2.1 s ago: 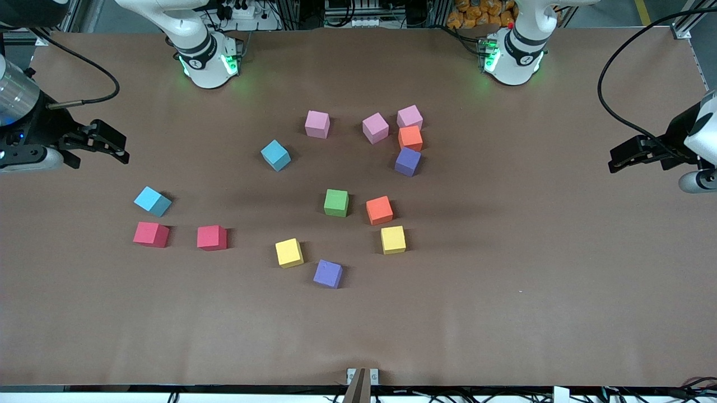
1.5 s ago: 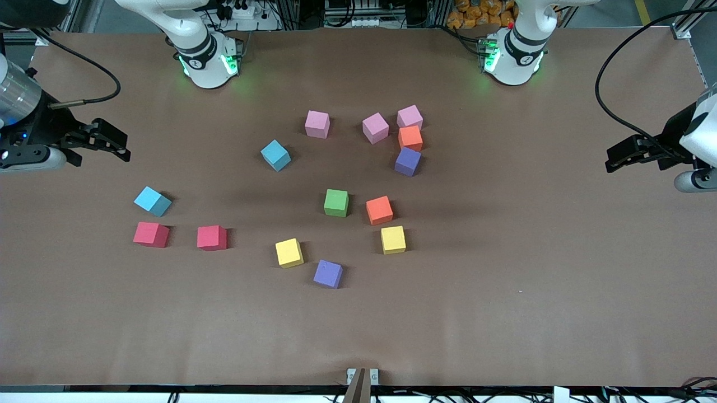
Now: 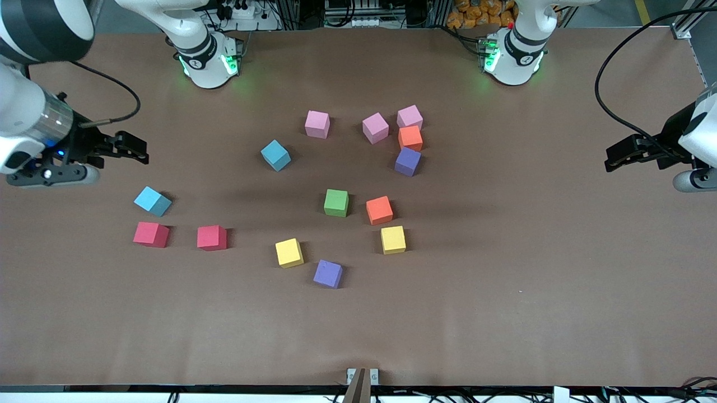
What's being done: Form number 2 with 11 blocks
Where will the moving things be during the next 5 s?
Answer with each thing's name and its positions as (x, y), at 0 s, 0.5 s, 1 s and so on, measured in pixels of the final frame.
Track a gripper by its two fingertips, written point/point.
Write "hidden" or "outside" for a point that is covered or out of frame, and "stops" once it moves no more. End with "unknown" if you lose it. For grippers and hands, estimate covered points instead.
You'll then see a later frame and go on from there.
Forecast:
robot's left gripper: (608, 168)/(657, 165) (608, 168)/(656, 165) (607, 168)/(655, 165) (597, 166)/(646, 165) (607, 167)/(655, 165) (619, 168)/(667, 165) (620, 168)/(668, 165) (617, 167)/(665, 165) (614, 168)/(662, 166) (588, 167)/(634, 168) (515, 184)/(555, 189)
robot's right gripper: (106, 164)/(147, 160) (162, 174)/(197, 168) (226, 160)/(257, 149) (262, 159)/(291, 151) (309, 121)/(336, 116) (308, 119)/(334, 114) (307, 118)/(334, 116) (303, 119)/(330, 119) (302, 119)/(329, 119) (303, 121)/(328, 122) (312, 121)/(329, 122)

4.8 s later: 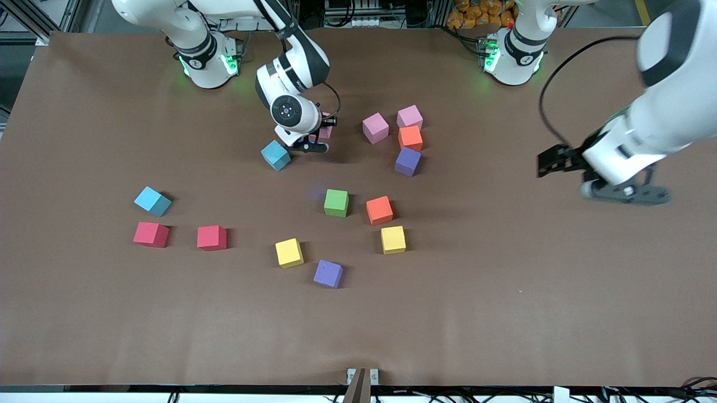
orange cube: (410, 139) (410, 139) (410, 139) hidden hidden hidden hidden hidden (397, 147) (376, 139) (352, 135)
robot's left gripper: (541, 175)/(583, 179) (454, 179)/(489, 184) (411, 156)/(442, 159) (394, 142)/(422, 143) (397, 141)/(424, 141) (394, 142)/(421, 140) (397, 142)/(419, 141) (401, 143)/(416, 142) (395, 148)/(411, 143) (374, 146)/(386, 134) (345, 138)/(351, 124)
robot's right gripper: (311, 121)/(329, 122) (310, 117)/(328, 118) (304, 118)/(321, 119) (303, 120)/(319, 120) (297, 120)/(323, 120) (296, 119)/(323, 120) (280, 134)/(307, 135) (259, 155)/(286, 150) (264, 160)/(289, 148) stops

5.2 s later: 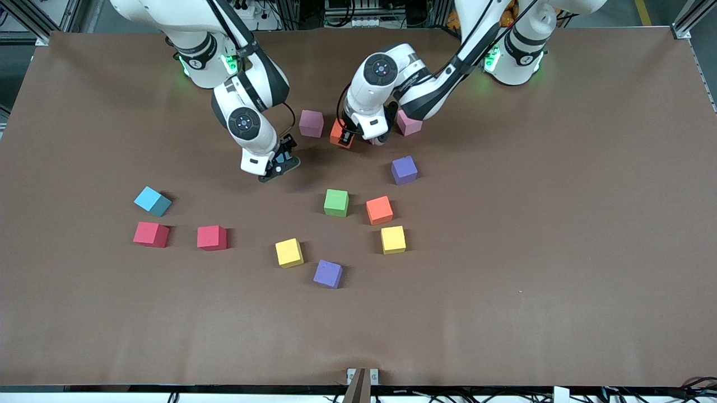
orange cube: (343, 134) (338, 130) (336, 128) (332, 129) stops
robot's left gripper: (342, 141)/(348, 127) (339, 137)/(342, 122) (338, 134)/(338, 120) (333, 135)/(333, 121) (330, 135)/(330, 120) (330, 136)/(330, 116) (330, 139)/(331, 115) (333, 143)/(334, 118) (338, 139)/(341, 113) (357, 150)/(370, 126) (358, 135)/(379, 118)

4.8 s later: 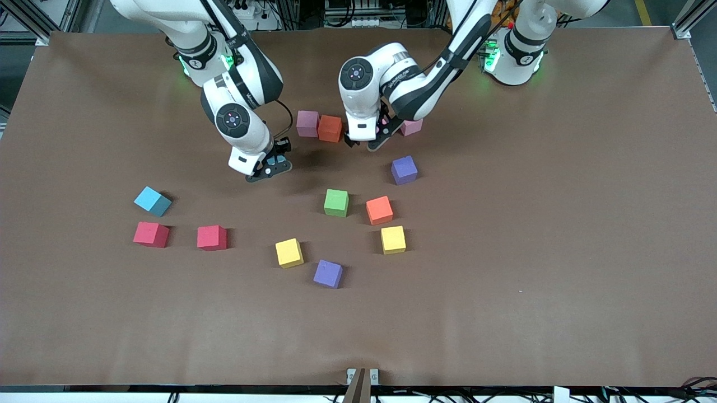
pink cube: hidden (375, 129) (375, 130) (372, 133) (366, 132) (359, 131) (352, 130) stops
light blue cube: (273, 159) (272, 161) (264, 174) (256, 183) (257, 182) (260, 179) (264, 176) (264, 176) (264, 176) (264, 176) (279, 176)
robot's left gripper: (357, 142)/(377, 122) (362, 134)/(383, 117) (365, 133)/(385, 118) (367, 134)/(378, 123) (357, 141)/(362, 126) (352, 146)/(351, 130) (348, 139)/(346, 124) (347, 136)/(345, 121) (345, 134)/(344, 119) (346, 137)/(345, 114) (348, 138)/(350, 114)
robot's right gripper: (266, 160)/(281, 154) (266, 160)/(281, 155) (256, 171)/(272, 167) (244, 185)/(261, 182) (247, 181)/(264, 177) (255, 174)/(271, 170) stops

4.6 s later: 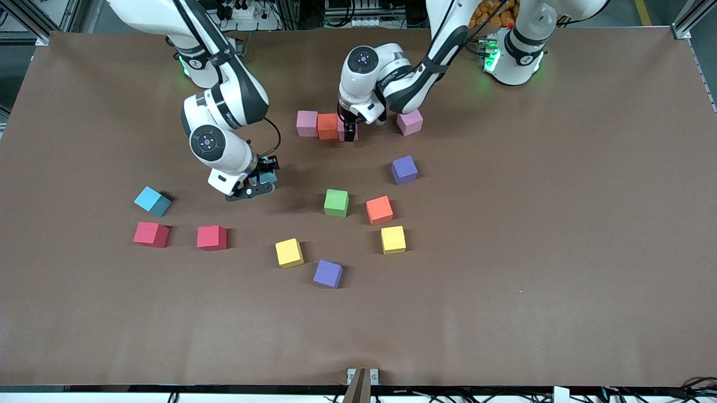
light blue cube: (264, 176) (285, 176) (305, 176) (325, 176) (338, 163) (349, 150) (350, 149) stops
robot's left gripper: (346, 138)/(345, 113) (351, 139)/(353, 114) (357, 134)/(362, 109) (387, 124)/(407, 103) (409, 107)/(437, 100) (409, 112)/(436, 106) (397, 112)/(423, 109) (397, 114)/(423, 111) (396, 118)/(418, 115) (399, 119)/(414, 117) (398, 122)/(413, 122)
robot's right gripper: (255, 174)/(271, 170) (256, 175)/(272, 171) (283, 170)/(299, 167) (316, 170)/(332, 169) (331, 157)/(347, 156) (340, 145)/(356, 144) (342, 147)/(358, 146) (341, 147)/(357, 146) (343, 146)/(358, 146) (344, 145)/(359, 145) (338, 144)/(364, 144)

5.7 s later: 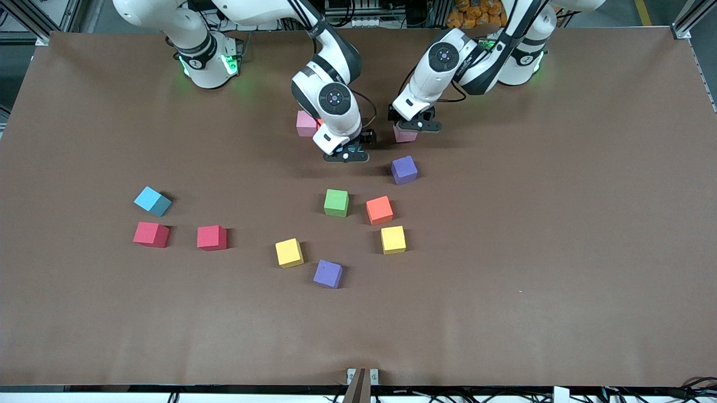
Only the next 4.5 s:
pink cube: (404, 129) (403, 130) (402, 132) (401, 133) (401, 133) (401, 134) (394, 144) (383, 160) (371, 172) (361, 172)
robot's left gripper: (395, 125)/(410, 125) (393, 126)/(409, 127) (393, 127)/(408, 128) (391, 128)/(406, 129) (391, 128)/(407, 129) (391, 128)/(407, 129) (387, 133)/(403, 135) (375, 150)/(392, 153) (367, 163)/(385, 167) (351, 166)/(368, 169)
robot's right gripper: (339, 144)/(366, 144) (338, 144)/(366, 144) (339, 144)/(366, 143) (343, 144)/(370, 142) (342, 144)/(369, 142) (336, 145)/(363, 144) (328, 160)/(357, 159) (325, 185)/(355, 184) (286, 224)/(316, 220) (253, 254)/(283, 247)

